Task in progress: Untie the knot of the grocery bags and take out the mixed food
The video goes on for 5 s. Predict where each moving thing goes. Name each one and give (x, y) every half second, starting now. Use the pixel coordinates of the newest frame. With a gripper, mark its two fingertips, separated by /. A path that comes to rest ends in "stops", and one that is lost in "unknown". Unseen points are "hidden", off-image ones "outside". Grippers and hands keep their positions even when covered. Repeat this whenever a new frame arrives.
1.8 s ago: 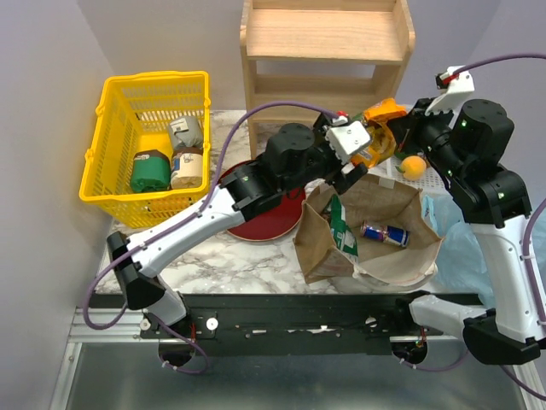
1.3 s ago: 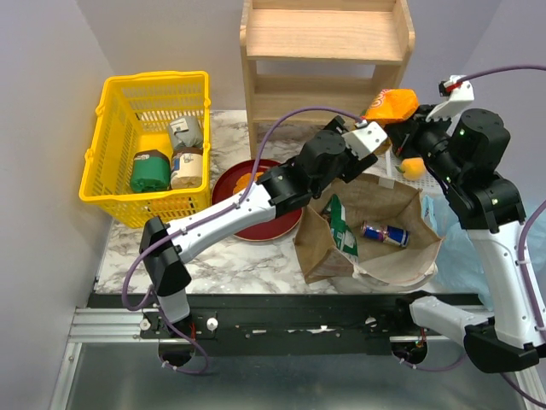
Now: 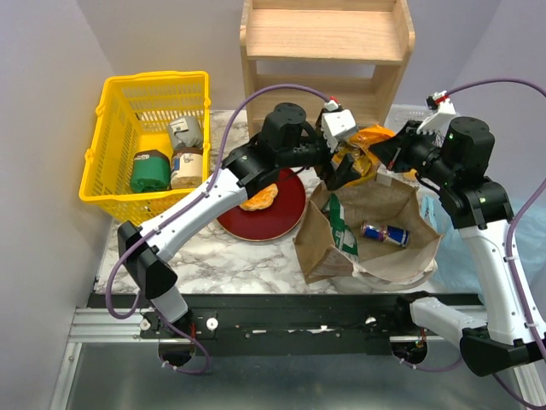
orange snack bag: (361, 155) (351, 164) (343, 169) (336, 169) (338, 147) (340, 121) (363, 80) (356, 33) (314, 9) (297, 13) (294, 14)
robot's left gripper: (347, 145)/(361, 174) (347, 157)/(347, 157) (339, 161)/(339, 161) (328, 156)/(329, 164) (314, 121)/(328, 153) (335, 101)/(342, 112) (361, 81)/(361, 81) (360, 29)/(360, 29) outside outside/(297, 4) outside
robot's right gripper: (371, 146)/(371, 146) (362, 151)/(377, 145) (365, 168)/(383, 134) (359, 158)/(359, 158) (354, 126)/(354, 126) (353, 112)/(353, 112) (382, 92)/(413, 69) (418, 101)/(457, 86) (418, 101)/(454, 91) (411, 106)/(446, 96) (404, 113)/(437, 103)

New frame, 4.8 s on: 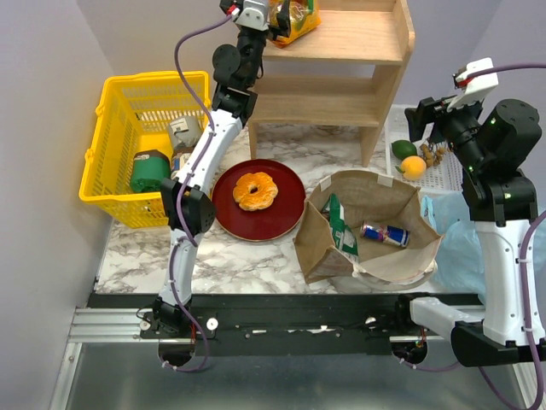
robot's left gripper: outside outside (310, 38)/(310, 38) (306, 47)/(306, 47) (293, 33)/(293, 33) (281, 11)/(281, 11) (279, 15)/(279, 15) (282, 24)/(282, 24) (288, 20)/(288, 20) (278, 14)/(278, 14) (289, 28)/(315, 44)
robot's right gripper: (408, 108)/(441, 99) (401, 124)/(432, 115) (405, 134)/(427, 129) (412, 142)/(436, 138) (413, 146)/(437, 143) (412, 145)/(436, 143) (421, 155)/(445, 153) (418, 155)/(441, 154) (416, 157)/(439, 157) (416, 159)/(439, 159) (411, 174)/(434, 170)

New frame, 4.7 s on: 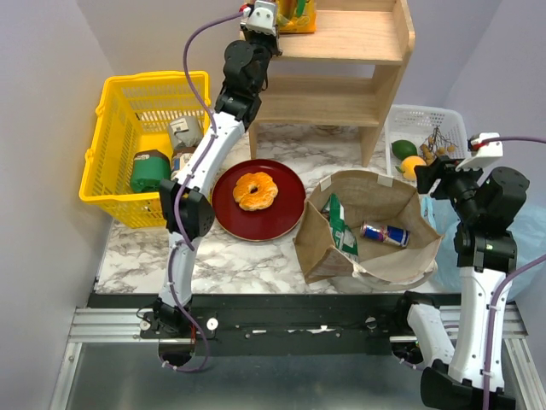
green chip bag: (339, 227) (339, 227) (339, 227) (340, 226) (344, 225) (358, 212) (392, 176) (434, 137) (448, 128) (438, 131) (411, 131)
blue and silver drink can: (385, 234) (385, 234) (385, 234) (384, 233) (384, 232) (384, 233) (384, 233) (384, 233) (380, 242) (374, 255) (375, 251)
brown tote bag: (368, 231) (368, 231) (367, 229) (365, 225) (366, 227) (367, 229) (367, 229) (367, 230) (362, 244) (357, 249) (365, 226)
robot's left gripper: (273, 13)/(273, 13) (314, 73)/(331, 102) (326, 163)/(337, 184) (313, 135)/(328, 159) (309, 133)/(325, 157) (307, 130)/(323, 154) (315, 141)/(327, 168) (339, 175)/(342, 184) (344, 204)/(344, 204) (348, 187)/(348, 203) (346, 105)/(362, 138)
robot's right gripper: (417, 166)/(440, 165) (390, 203)/(409, 189) (356, 231)/(368, 218) (333, 209)/(347, 211) (340, 215)/(340, 215) (361, 189)/(361, 189) (392, 145)/(392, 145) (467, 105)/(467, 105) (484, 101)/(484, 101) (476, 104)/(476, 104) (431, 99)/(431, 99)

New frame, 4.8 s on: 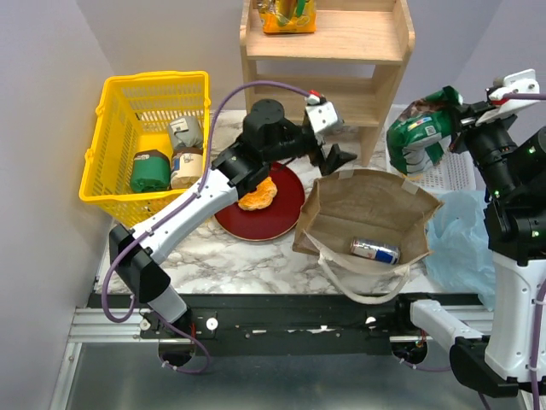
green chip bag: (421, 132) (389, 129) (365, 127) (350, 100) (354, 86) (358, 64) (360, 50) (370, 4) (347, 12) (351, 13) (352, 14)
robot's left gripper: (345, 124)/(358, 156) (356, 108)/(370, 140) (363, 127)/(363, 127) (349, 103)/(349, 103) (355, 73)/(355, 73) (363, 66)/(363, 66) (343, 40)/(367, 55) (239, 43)/(283, 71) (262, 66)/(296, 95) (265, 71)/(299, 99) (266, 88)/(297, 115)
robot's right gripper: (449, 102)/(449, 102) (396, 100)/(396, 100) (378, 93)/(381, 90) (384, 88)/(409, 74) (359, 118)/(386, 98) (362, 97)/(382, 85) (374, 66)/(374, 66) outside (351, 9)/(379, 2) outside outside

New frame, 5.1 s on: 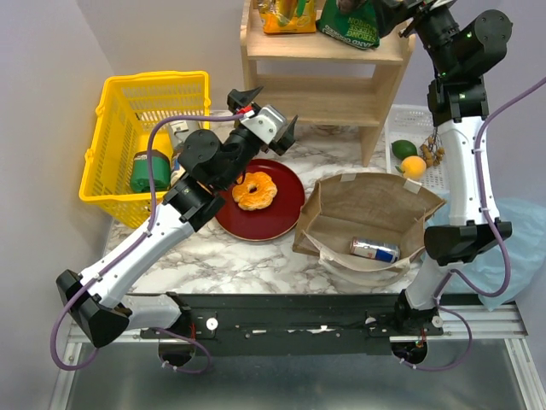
green chip bag: (352, 15) (352, 14) (372, 14) (371, 18) stops
blue and silver drink can: (375, 250) (375, 250) (375, 250) (374, 248) (375, 250) (375, 250) (374, 249) (375, 247) (378, 233) (371, 223) (364, 221)
robot's left gripper: (265, 88)/(297, 115) (268, 89)/(299, 117) (271, 92)/(301, 120) (285, 98)/(311, 126) (296, 108)/(321, 137) (297, 130)/(316, 165) (350, 145)/(356, 178) (357, 180)/(357, 181) (362, 173)/(362, 173) (364, 179)/(364, 179) (364, 169)/(364, 169)
robot's right gripper: outside outside outside outside outside (378, 96)/(392, 87) (371, 212)/(387, 194) (372, 252)/(383, 230) (377, 259)/(386, 236) (374, 239)/(380, 216) (369, 229)/(372, 205)

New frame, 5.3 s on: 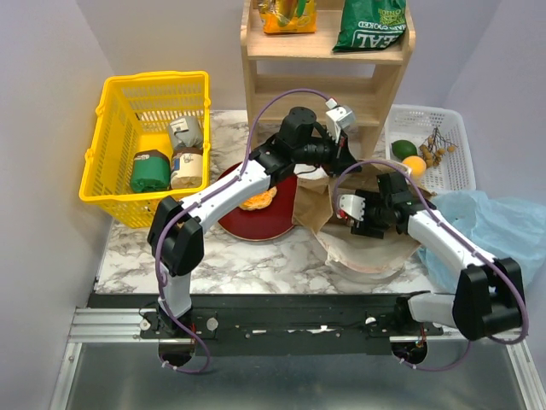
blue and silver drink can: (362, 220) (362, 221) (367, 209) (371, 175) (360, 115) (350, 90) (355, 86) stops
brown tote bag: (363, 224) (364, 220) (363, 218) (356, 214) (335, 238) (329, 240) (328, 238) (327, 236) (327, 236) (326, 233) (346, 224)
robot's left gripper: (362, 168)/(362, 168) (360, 170)/(360, 170) (361, 171)/(361, 171) (355, 183)/(355, 183) (315, 197)/(323, 212) (307, 207)/(314, 223) (309, 209)/(317, 224) (306, 207)/(314, 221) (305, 206)/(314, 219) (309, 205)/(315, 216) (330, 202)/(330, 202)
robot's right gripper: (365, 230)/(368, 206) (360, 227)/(359, 209) (364, 235)/(365, 223) (366, 187)/(375, 172) (352, 113)/(365, 106) (343, 86)/(356, 81) (351, 74)/(365, 72) (349, 79)/(362, 79) (341, 82)/(369, 79) (353, 99)/(384, 96) (375, 147)/(409, 139)

